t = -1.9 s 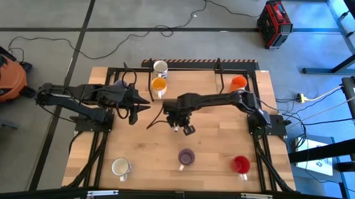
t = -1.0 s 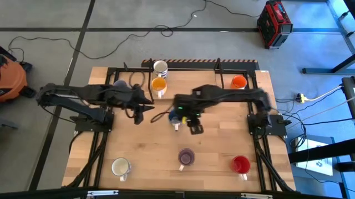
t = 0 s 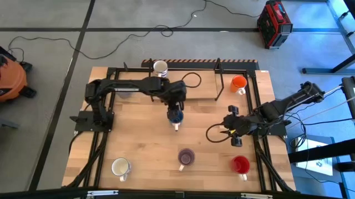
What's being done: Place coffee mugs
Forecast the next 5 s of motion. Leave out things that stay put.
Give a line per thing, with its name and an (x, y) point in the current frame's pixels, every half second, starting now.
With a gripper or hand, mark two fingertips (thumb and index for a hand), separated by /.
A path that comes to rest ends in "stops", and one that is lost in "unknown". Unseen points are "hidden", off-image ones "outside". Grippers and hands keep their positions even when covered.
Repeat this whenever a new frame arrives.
mug with blue interior: (176, 118) (176, 118) (177, 117) (179, 113) (178, 98) (177, 83) (176, 74) stops
hand on the left: outside outside outside outside outside outside (156, 186)/(161, 177) (155, 184)/(160, 175) (153, 182)/(158, 173) (153, 181)/(158, 171) (154, 179)/(158, 168)
robot's left gripper: (177, 103)/(178, 109) (177, 108)/(178, 114) (178, 111)/(178, 114) (183, 104)/(183, 105) (181, 75)/(181, 75) (180, 68)/(180, 69) (179, 68)/(179, 68) (177, 67)/(177, 67) stops

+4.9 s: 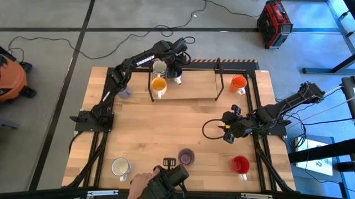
hand on the left: (154, 179)/(158, 169) (154, 177)/(159, 166) (155, 177)/(159, 165) (155, 181)/(159, 170) (158, 192)/(161, 181) outside outside outside outside outside outside
robot's left gripper: (175, 67)/(175, 70) (176, 63)/(176, 67) (177, 60)/(177, 63) (177, 60)/(177, 64) (184, 56)/(184, 61) (171, 67)/(172, 71) (138, 73)/(140, 76) (137, 95)/(137, 98) (150, 114)/(150, 117) (140, 130)/(140, 133) (126, 144)/(125, 149)
robot's right gripper: (218, 127)/(220, 121) (218, 127)/(220, 121) (218, 127)/(220, 121) (218, 127)/(220, 121) (218, 126)/(220, 121) (208, 122)/(210, 117) (201, 111)/(203, 106) (199, 106)/(201, 102) (200, 102)/(200, 96) (202, 131)/(200, 125) (194, 137)/(195, 132)

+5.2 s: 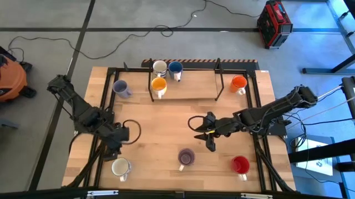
white patterned mug: (121, 168) (121, 168) (121, 168) (121, 168) (144, 145) (166, 126) (180, 121) (184, 123) stops
robot's left gripper: (121, 148)/(121, 154) (121, 156)/(120, 163) (123, 156)/(122, 163) (128, 158)/(127, 160) (142, 145)/(142, 146) (168, 116)/(168, 117) (182, 115)/(182, 116) (185, 117)/(184, 118) (185, 113)/(185, 117) (176, 108)/(176, 113) (153, 109)/(154, 113)
robot's right gripper: (194, 137)/(195, 131) (194, 136)/(195, 130) (194, 136)/(195, 130) (194, 135)/(195, 130) (204, 131)/(204, 125) (213, 125)/(214, 119) (219, 124)/(220, 118) (219, 124)/(220, 118) (217, 122)/(219, 116) (201, 122)/(203, 112) (185, 117)/(188, 109)

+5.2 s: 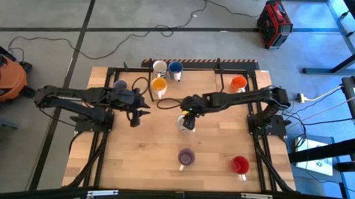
white patterned mug: (185, 123) (185, 123) (188, 117) (191, 111) (194, 100) (195, 83) (195, 72) (191, 72) stops
robot's right gripper: (183, 119)/(185, 112) (183, 121)/(184, 117) (185, 120)/(185, 120) (190, 114)/(190, 114) (197, 90)/(197, 90) (199, 72)/(199, 72) (197, 68)/(197, 68) (195, 70)/(196, 70) (193, 70)/(194, 69) (191, 69)/(195, 68) (192, 68)/(197, 65)

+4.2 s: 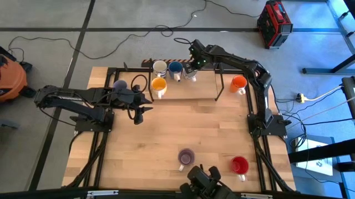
red mug: (239, 166) (239, 166) (239, 166) (239, 166) (239, 166) (239, 166) (239, 166) (239, 166) (240, 166) (240, 165) (234, 161)
robot's left gripper: (152, 103)/(153, 108) (152, 103)/(153, 108) (152, 103)/(153, 108) (153, 103)/(153, 108) (154, 102)/(154, 107) (162, 112)/(162, 119) (169, 127)/(168, 134) (166, 136)/(165, 143) (165, 135)/(165, 143) (164, 135)/(165, 142) (164, 131)/(164, 138)
robot's right gripper: (192, 69)/(194, 69) (191, 68)/(195, 67) (193, 62)/(198, 60) (195, 56)/(200, 53) (202, 85)/(205, 79) (207, 118)/(209, 111) (225, 150)/(227, 144) (244, 163)/(245, 156) (241, 161)/(243, 155) (239, 157)/(240, 155) (237, 154)/(238, 154)

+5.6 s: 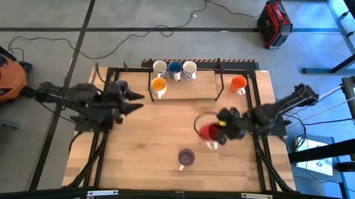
red mug: (210, 134) (207, 92) (210, 75) (206, 71) stops
robot's left gripper: (145, 98)/(144, 105) (143, 92)/(143, 99) (144, 91)/(144, 98) (144, 92)/(144, 99) (144, 92)/(144, 99) (144, 92)/(144, 99) (144, 92)/(144, 99) (144, 92)/(144, 99) (144, 92)/(144, 99) (144, 93)/(144, 100) (156, 109)/(156, 116)
robot's right gripper: (214, 126)/(214, 126) (214, 84)/(214, 84) (214, 68)/(214, 68) (210, 66)/(210, 66) (209, 69)/(209, 69) (208, 67)/(208, 67) (207, 67)/(207, 66) (205, 67)/(207, 65) (205, 65)/(208, 62) (202, 67)/(204, 63) (195, 109)/(196, 103)

